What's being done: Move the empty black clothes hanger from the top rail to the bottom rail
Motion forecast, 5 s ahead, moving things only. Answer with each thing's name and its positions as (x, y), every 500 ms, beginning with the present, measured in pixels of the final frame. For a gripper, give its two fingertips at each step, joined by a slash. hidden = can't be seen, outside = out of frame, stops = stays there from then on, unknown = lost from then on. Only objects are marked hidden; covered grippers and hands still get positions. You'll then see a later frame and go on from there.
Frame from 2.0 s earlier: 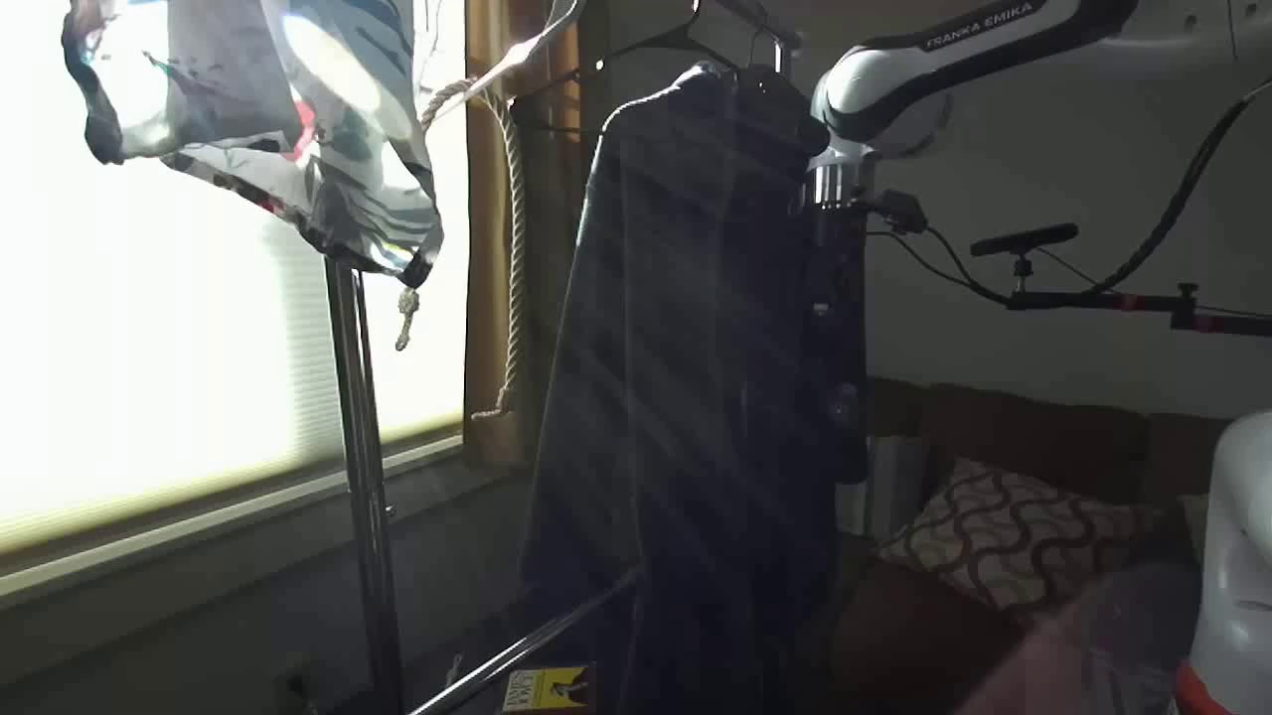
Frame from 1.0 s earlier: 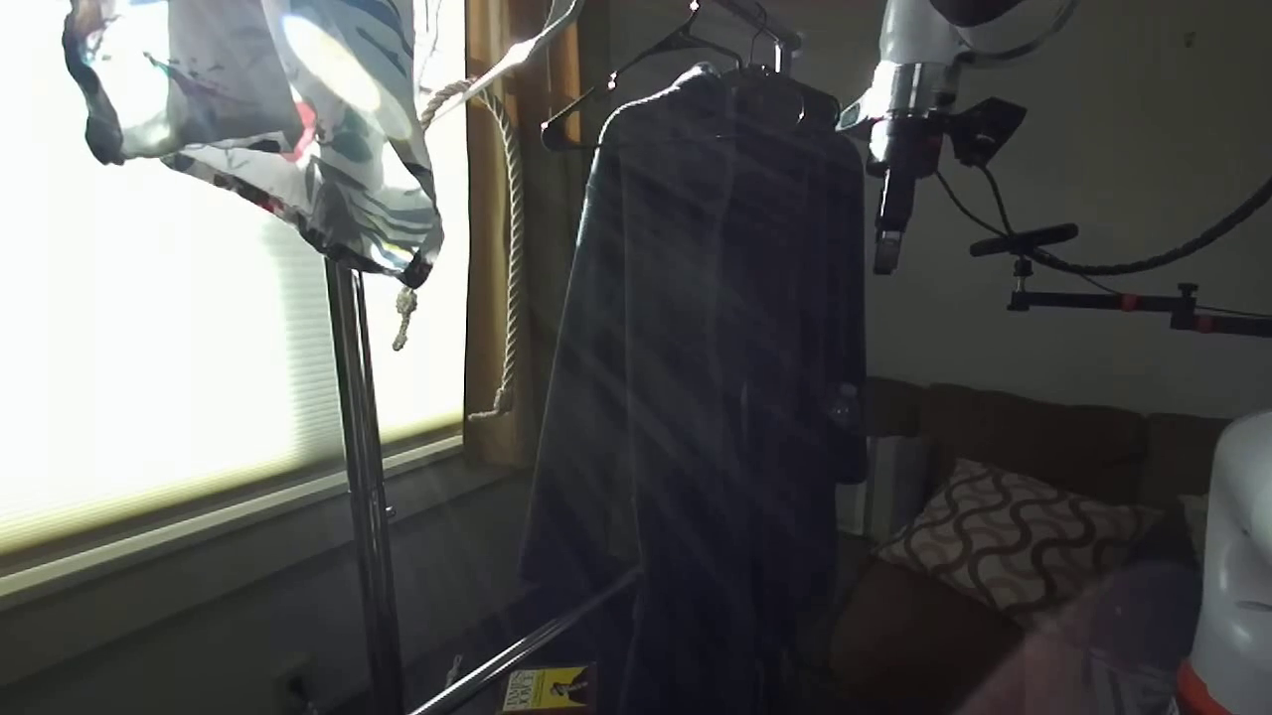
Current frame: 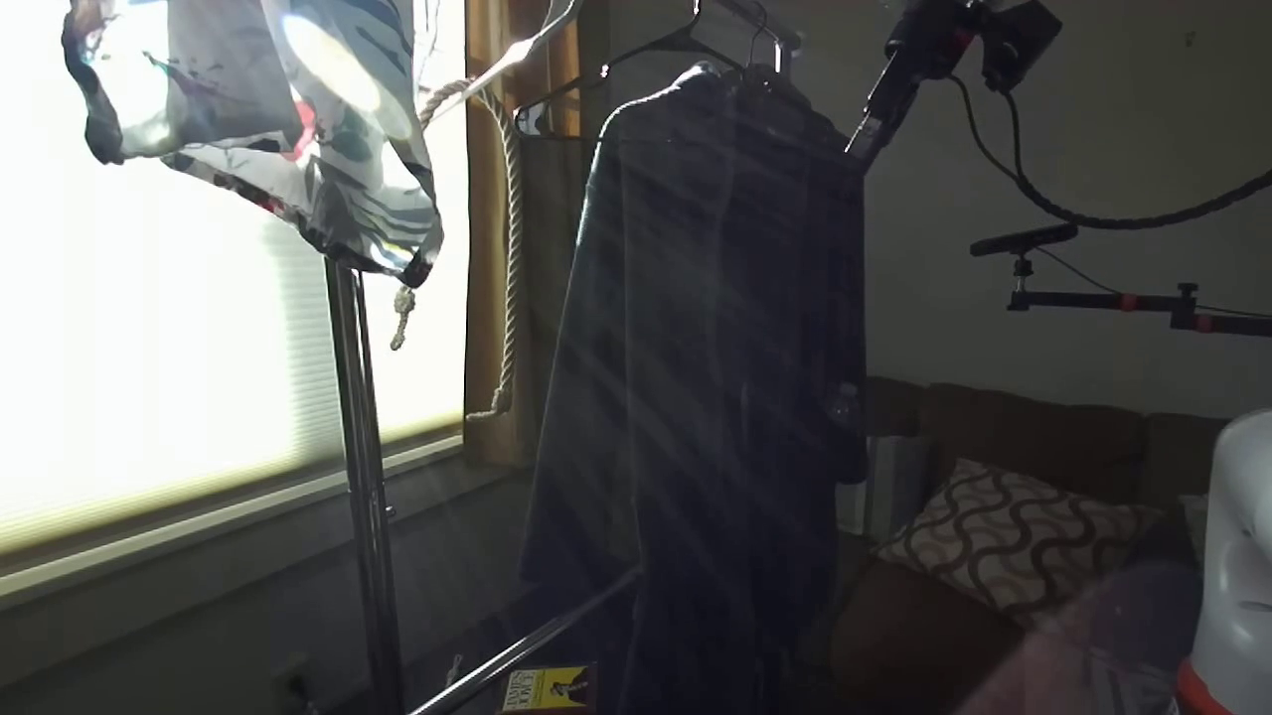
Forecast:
empty black clothes hanger: (682, 93) (685, 91) (688, 88) (692, 84) (695, 79) (698, 73) (690, 69) (671, 71) (667, 81) stops
gripper: (855, 176)/(853, 163) (860, 116)/(861, 105) (839, 106)/(839, 97) (788, 123)/(785, 118) (779, 120)/(779, 119) (785, 94)/(785, 94) (789, 42)/(788, 41) (778, 88)/(774, 78) (809, 129)/(802, 107) (831, 137)/(830, 135) (847, 149)/(858, 154)

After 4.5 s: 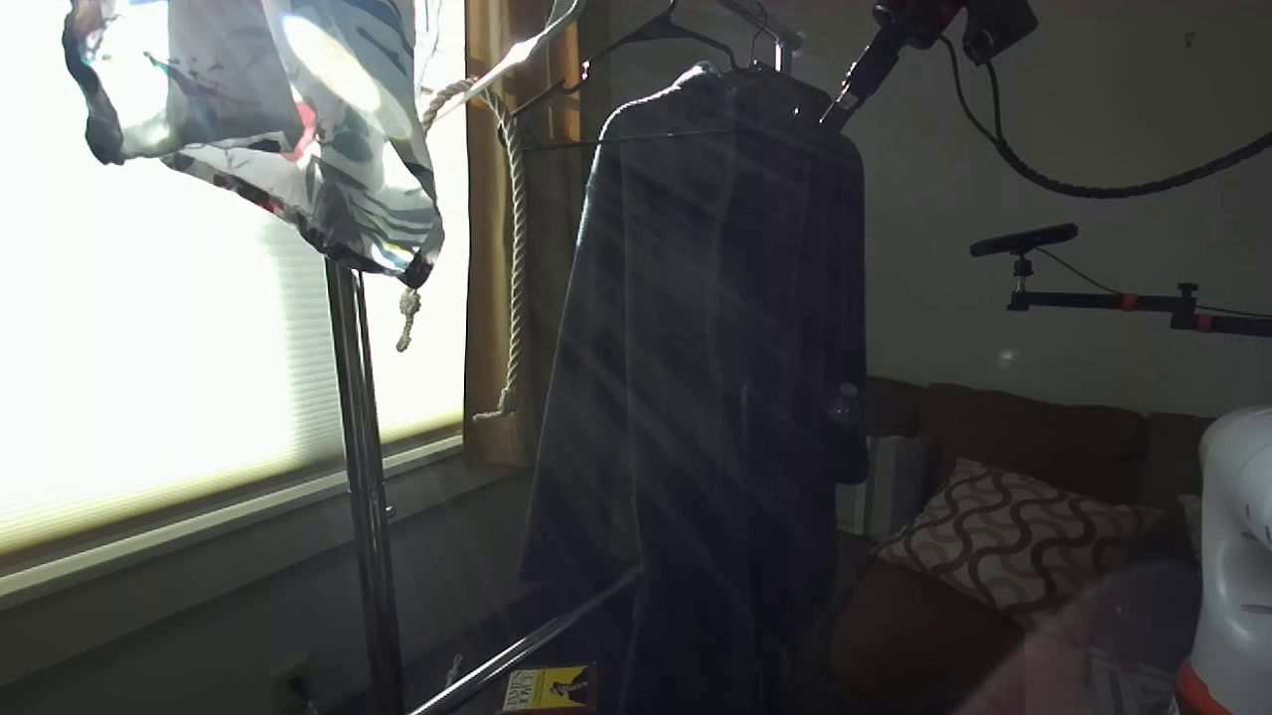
empty black clothes hanger: (670, 85) (670, 83) (670, 80) (670, 79) (670, 79) (662, 83) (658, 83) (660, 83) (667, 80) (660, 57) (681, 50)
gripper: (828, 135)/(827, 133) (848, 149)/(858, 155) (828, 137)/(843, 135) (810, 124)/(815, 107) (810, 86)/(798, 57) (795, 87)/(778, 64) (796, 134)/(778, 115) (794, 138)/(785, 128) (795, 134)/(794, 133) (801, 111)/(800, 110) (822, 92)/(822, 91)

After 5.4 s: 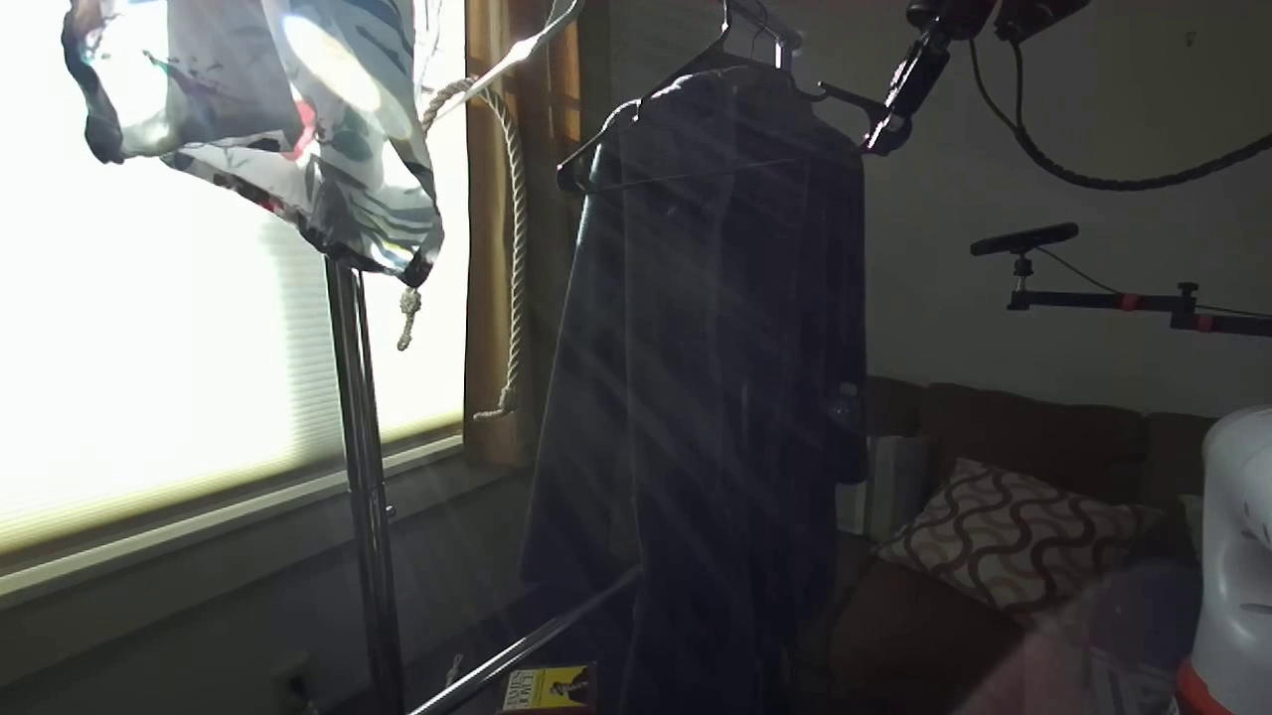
empty black clothes hanger: (727, 117) (750, 279) (763, 378) (767, 396) (779, 441) (801, 529) (747, 573) (675, 608) (623, 629) (557, 652) (483, 671)
gripper: (875, 156)/(876, 156) (913, 297)/(915, 297) (914, 367)/(915, 367) (914, 365)/(915, 365) (941, 396)/(942, 396) (960, 481)/(961, 482) (901, 524)/(901, 526) (835, 571)/(834, 573) (771, 605)/(770, 608) (755, 598)/(749, 611) (752, 531)/(734, 559)

